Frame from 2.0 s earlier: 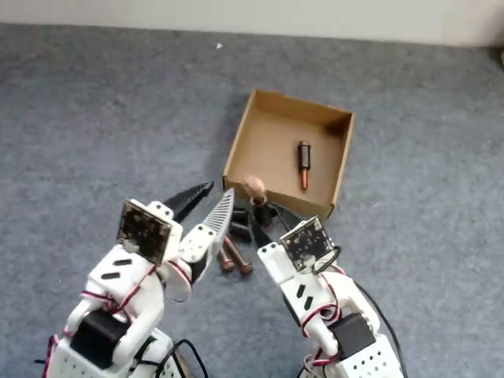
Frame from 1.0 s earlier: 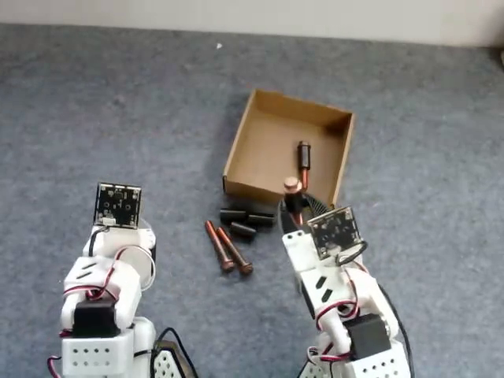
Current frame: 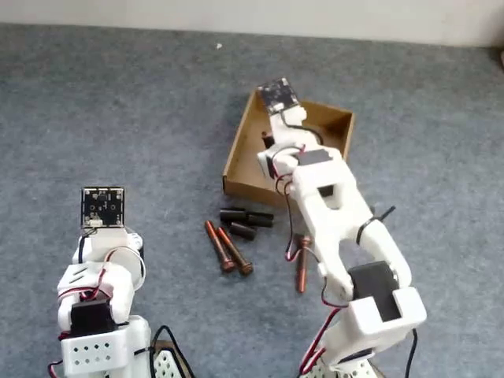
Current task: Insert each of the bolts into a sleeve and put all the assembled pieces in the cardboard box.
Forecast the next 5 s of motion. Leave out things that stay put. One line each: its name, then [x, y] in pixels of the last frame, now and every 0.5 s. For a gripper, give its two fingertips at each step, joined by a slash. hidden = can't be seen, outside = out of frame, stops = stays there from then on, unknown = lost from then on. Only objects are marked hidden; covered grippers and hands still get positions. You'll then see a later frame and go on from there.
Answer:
black sleeve: [260, 220] hidden hidden hidden hidden hidden hidden hidden hidden hidden [353, 217]
left gripper: [112, 221]/[121, 221] [112, 221]/[121, 221] [111, 221]/[121, 221] [111, 221]/[121, 221] [111, 221]/[121, 221] [111, 221]/[121, 221] [111, 221]/[121, 221] [111, 221]/[121, 221] [128, 222]/[138, 223] [150, 223]/[160, 226] [174, 224]/[185, 227]
right gripper: [265, 150]/[283, 144] [259, 174]/[278, 167] [253, 199]/[272, 189] [250, 216]/[269, 203] [252, 220]/[269, 206] [253, 224]/[269, 209] [253, 223]/[266, 209] [255, 220]/[266, 207] [282, 220]/[295, 211] [315, 220]/[331, 216] [345, 219]/[363, 220]

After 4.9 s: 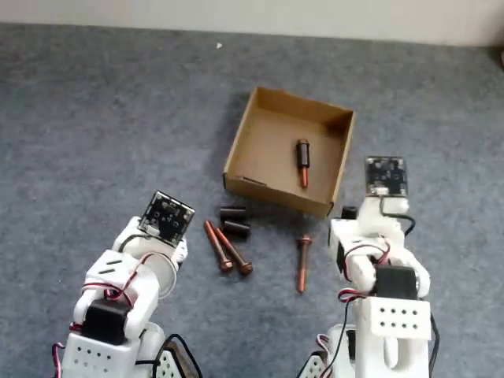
copper bolt: [303, 263] [303, 263] [303, 263] [303, 263] [303, 263] [296, 259] [271, 247] [248, 225] [220, 181] [214, 164] [235, 174]
black sleeve: [350, 217] [368, 215] [386, 213] [400, 211] [400, 211] [400, 211] [390, 210] [358, 209] [303, 209] [268, 206] [258, 208]
left gripper: [168, 224]/[178, 228] [200, 222]/[214, 226] [232, 220]/[250, 225] [262, 222]/[284, 228] [287, 239]/[311, 244] [293, 243]/[302, 246] [272, 231]/[280, 234] [248, 206]/[257, 210] [213, 161]/[227, 164] [203, 142]/[220, 145] [224, 152]/[242, 157]
right gripper: [341, 220]/[359, 220] [359, 216]/[376, 219] [376, 213]/[393, 219] [391, 210]/[407, 218] [391, 210]/[407, 218] [391, 210]/[407, 218] [381, 210]/[398, 216] [348, 210]/[367, 212] [293, 212]/[312, 208] [258, 209]/[278, 202] [248, 209]/[267, 201]

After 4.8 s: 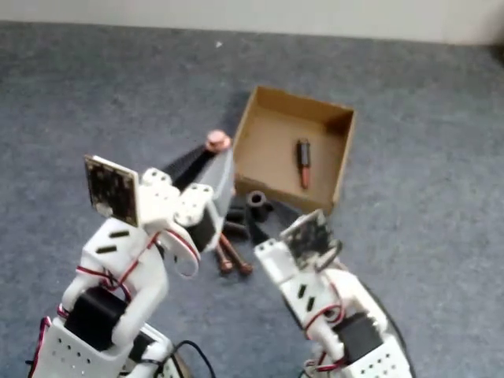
copper bolt: [224, 166] [251, 187] [251, 183] [250, 184] [255, 192] [263, 200] [282, 206] [295, 203] [291, 187] [283, 141] [287, 160]
black sleeve: [257, 206] [259, 211] [258, 213] [257, 214] [260, 213] [264, 209] [282, 207] [294, 203] [290, 185] [281, 139] [285, 155]
left gripper: [212, 143]/[230, 147] [242, 166]/[260, 172] [241, 163]/[259, 169] [239, 164]/[257, 169] [242, 172]/[262, 180] [245, 180]/[269, 192] [234, 189]/[260, 200] [180, 194]/[199, 198] [144, 208]/[160, 211] [141, 211]/[156, 213] [138, 211]/[153, 213]
right gripper: [247, 207]/[268, 200] [248, 212]/[267, 203] [246, 212]/[265, 203] [246, 213]/[264, 203] [249, 212]/[268, 202] [255, 210]/[274, 199] [272, 204]/[292, 195] [281, 198]/[304, 192] [277, 184]/[300, 179] [269, 143]/[291, 138] [272, 151]/[296, 145]

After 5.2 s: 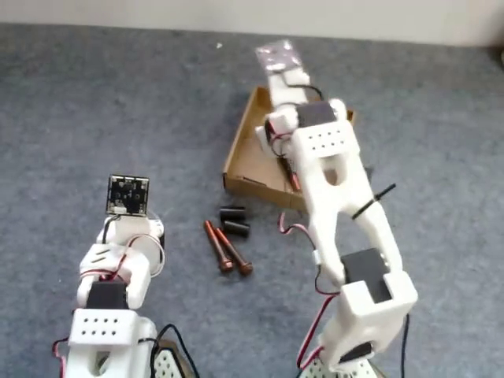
black sleeve: [236, 228] [236, 228] [236, 228] [236, 228] [237, 231] [238, 232] hidden hidden hidden hidden [364, 202]
left gripper: [136, 211]/[151, 213] [128, 210]/[143, 212] [128, 210]/[143, 212] [128, 210]/[143, 212] [128, 210]/[143, 212] [128, 210]/[143, 212] [128, 210]/[143, 212] [128, 210]/[143, 212] [126, 206]/[140, 207] [143, 207]/[154, 213] [186, 226]/[192, 239]
right gripper: [273, 154]/[298, 148] [223, 211]/[243, 198] [222, 225]/[241, 212] [225, 232]/[242, 216] [227, 235]/[243, 219] [230, 238]/[243, 223] [235, 242]/[245, 227] [238, 238]/[249, 225] [268, 223]/[282, 213] [323, 207]/[341, 204] [355, 203]/[373, 206]

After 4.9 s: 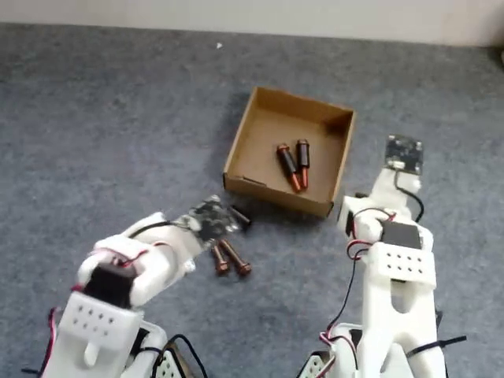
black sleeve: [361, 202] [374, 204] stops
copper bolt: [215, 248] [215, 248] [215, 248] [211, 249] [197, 252] [196, 251] [201, 251] [222, 248] [232, 245] stops
copper bolt: [232, 252] [232, 252] [233, 250] [228, 252] [209, 262] [209, 262] [215, 261] [237, 256] [249, 250] stops
left gripper: [181, 225]/[188, 237] [203, 230]/[206, 246] [218, 233]/[218, 249] [225, 236]/[224, 250] [214, 233]/[212, 244] [198, 222]/[198, 235] [188, 237]/[186, 250] [216, 241]/[216, 254] [222, 228]/[226, 243] [228, 208]/[233, 224] [239, 221]/[240, 241]
right gripper: [353, 202]/[371, 206] [365, 203]/[383, 209] stops

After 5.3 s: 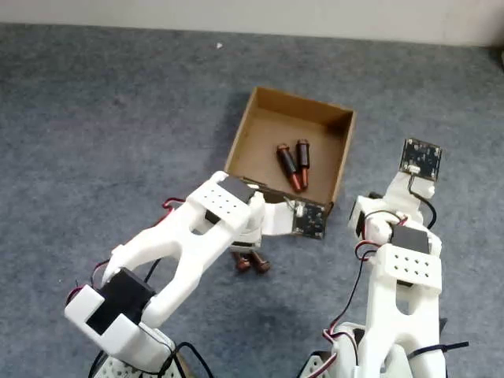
black sleeve: [375, 202] [375, 202] [375, 202] [375, 202] [376, 200] [336, 190] [281, 194] [265, 203] [264, 210] [262, 217] [261, 217]
copper bolt: [234, 245] [226, 249] hidden [203, 259] stops
copper bolt: [250, 249] [248, 251] hidden hidden [218, 159] [201, 170] [197, 168] [228, 171] [257, 183] [259, 189] [257, 191]
left gripper: [240, 229]/[238, 249] [249, 241]/[243, 254] [248, 245]/[243, 255] [238, 229]/[235, 238] [220, 176]/[226, 184] [193, 154]/[208, 159] [188, 148]/[207, 151] [219, 151]/[237, 154] [248, 162]/[266, 167] [250, 167]/[269, 172] [247, 169]/[265, 175]
right gripper: [366, 201]/[383, 206] [366, 201]/[383, 206] [366, 201]/[383, 206] [366, 201]/[383, 206] [367, 200]/[385, 205] [325, 193]/[345, 193] [270, 199]/[291, 193] [254, 207]/[274, 198] [253, 212]/[272, 203] [250, 217]/[268, 207] [248, 217]/[267, 206]

